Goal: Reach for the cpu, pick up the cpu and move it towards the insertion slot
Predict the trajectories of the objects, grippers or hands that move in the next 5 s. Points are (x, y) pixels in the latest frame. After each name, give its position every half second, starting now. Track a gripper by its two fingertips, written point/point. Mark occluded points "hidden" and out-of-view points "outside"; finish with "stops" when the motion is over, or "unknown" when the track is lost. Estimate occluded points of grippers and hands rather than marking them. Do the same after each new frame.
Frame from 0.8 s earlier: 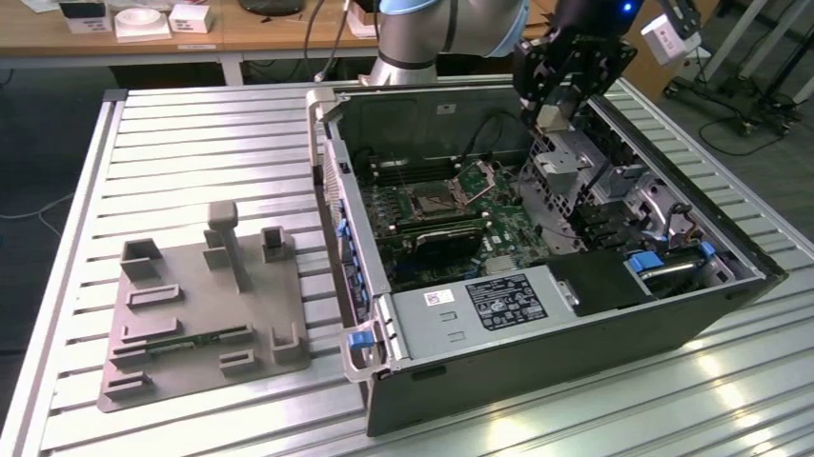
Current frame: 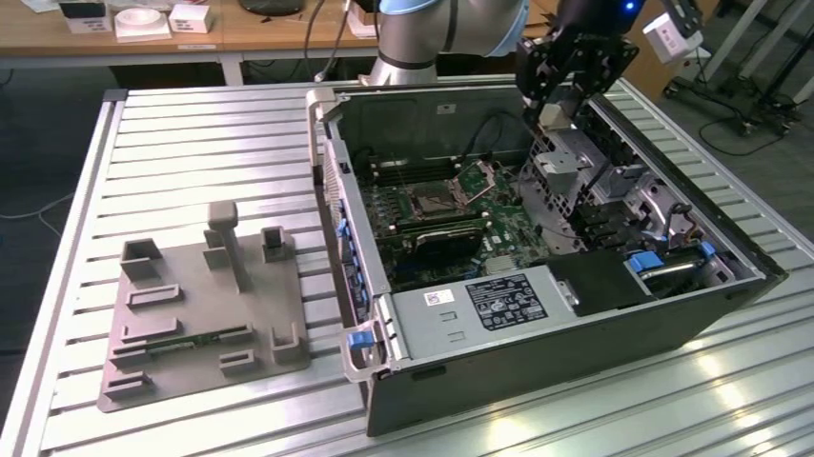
square silver CPU: (553, 117) (559, 115) (563, 114) (565, 113) (564, 113) (562, 113) (558, 113) (542, 115) (530, 115) (522, 114) (517, 111)
black robot gripper: (533, 121)/(570, 117) (538, 119)/(575, 115) (541, 118)/(578, 114) (543, 117)/(580, 113) (542, 117)/(579, 113) (540, 117)/(577, 113) (537, 117)/(574, 113) (521, 119)/(559, 115) (509, 119)/(548, 115) (500, 118)/(541, 114) (496, 115)/(535, 111)

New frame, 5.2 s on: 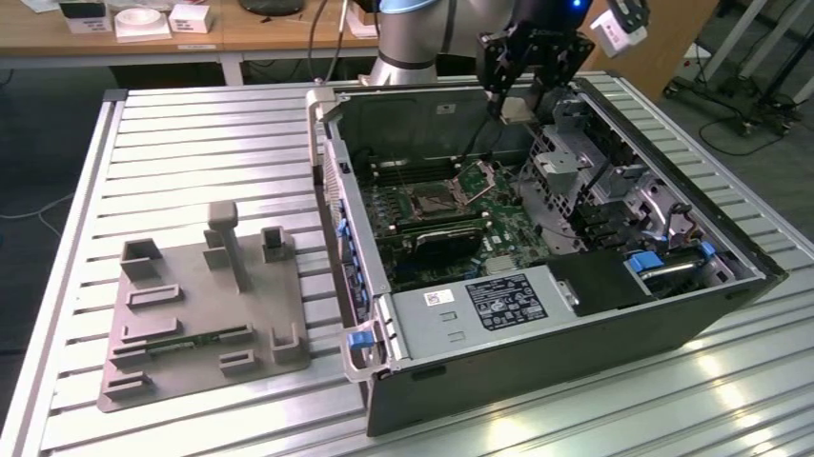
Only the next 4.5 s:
square silver CPU: (515, 110) (512, 109) (510, 106) (508, 105) (505, 103) (505, 103) (504, 103) (502, 103) (490, 101) (480, 99)
black robot gripper: (495, 114)/(533, 110) (492, 112)/(530, 109) (489, 110)/(528, 106) (486, 109)/(525, 105) (485, 107)/(523, 103) (485, 107)/(523, 103) (484, 107)/(522, 103) (481, 107)/(519, 103) (471, 105)/(508, 102) (460, 103)/(497, 100)

